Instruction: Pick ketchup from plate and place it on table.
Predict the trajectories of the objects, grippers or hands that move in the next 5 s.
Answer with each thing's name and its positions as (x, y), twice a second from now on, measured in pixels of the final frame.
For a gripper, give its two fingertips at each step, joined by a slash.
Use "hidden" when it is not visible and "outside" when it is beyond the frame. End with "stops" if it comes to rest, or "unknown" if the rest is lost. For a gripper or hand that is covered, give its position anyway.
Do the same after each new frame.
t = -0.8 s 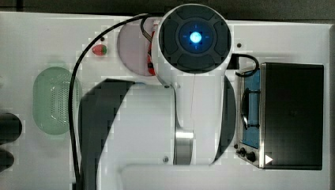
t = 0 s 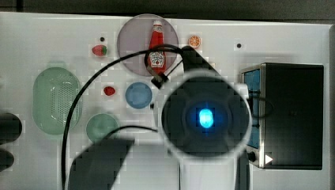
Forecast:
red ketchup bottle: (157, 49) (157, 49) (157, 49) hidden hidden hidden hidden hidden hidden (184, 78) (185, 99)
gripper: (195, 114)/(167, 87) (175, 90)/(153, 71) (170, 84)/(150, 71) (170, 70)/(148, 65) (170, 62)/(149, 60) (163, 55)/(142, 55) (161, 52)/(146, 52) (163, 55)/(149, 55) (177, 43)/(157, 42) (190, 77)/(169, 73) (191, 117)/(174, 113)

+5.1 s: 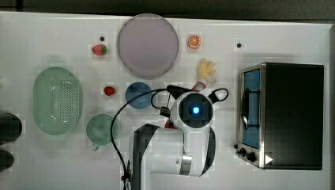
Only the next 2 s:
red ketchup bottle: (185, 107) (180, 113) (177, 115) stops
gripper: (190, 119)/(173, 115) (189, 123)/(170, 118) (191, 119)/(169, 111) (197, 110)/(173, 92) (199, 132)/(172, 105)

